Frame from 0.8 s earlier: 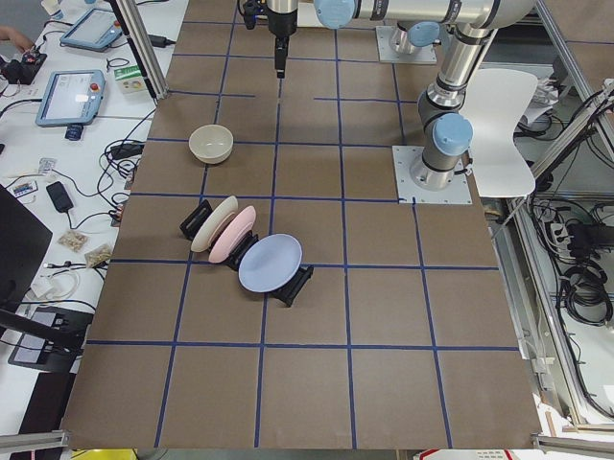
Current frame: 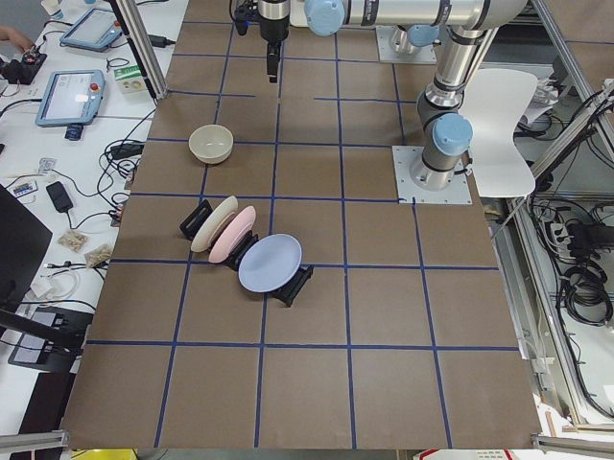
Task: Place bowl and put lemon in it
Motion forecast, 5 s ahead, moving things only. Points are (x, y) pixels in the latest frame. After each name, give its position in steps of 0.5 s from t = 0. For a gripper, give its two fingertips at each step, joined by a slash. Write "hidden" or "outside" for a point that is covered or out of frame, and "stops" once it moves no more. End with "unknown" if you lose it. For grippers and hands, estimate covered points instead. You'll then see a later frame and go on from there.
cream bowl: (211, 144) (211, 144) (211, 144) (211, 144) (211, 144) (213, 137) (220, 124) (238, 110) (256, 96) (272, 84) (272, 85)
left gripper: (272, 82)/(273, 76) (240, 122)/(241, 114) (210, 159)/(211, 151) (210, 161)/(211, 153) (209, 162)/(210, 156) (212, 155)/(212, 150) (218, 142)/(219, 138) (237, 127)/(238, 123) (256, 112)/(256, 108) (271, 98)/(271, 94) (269, 93)/(269, 88)

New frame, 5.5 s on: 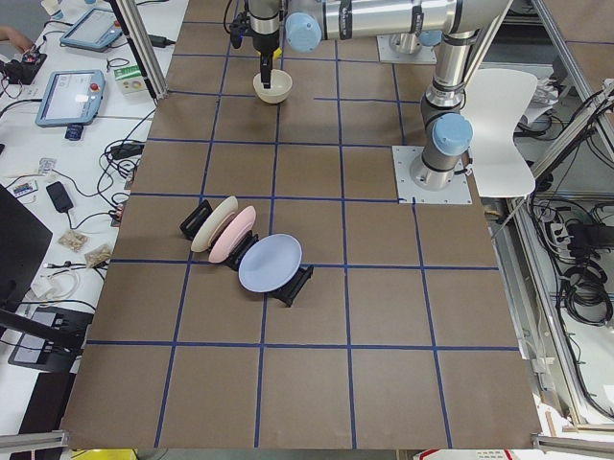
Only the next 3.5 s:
yellow lemon: (272, 52) (272, 65) (272, 77) (272, 87) stops
left gripper: (267, 88)/(267, 81) (272, 83)/(272, 77) (278, 78)/(278, 72) (282, 74)/(282, 68) stops
right gripper: (272, 57)/(272, 49) (272, 70)/(272, 62) (273, 83)/(273, 74) (273, 93)/(273, 84) outside outside outside outside

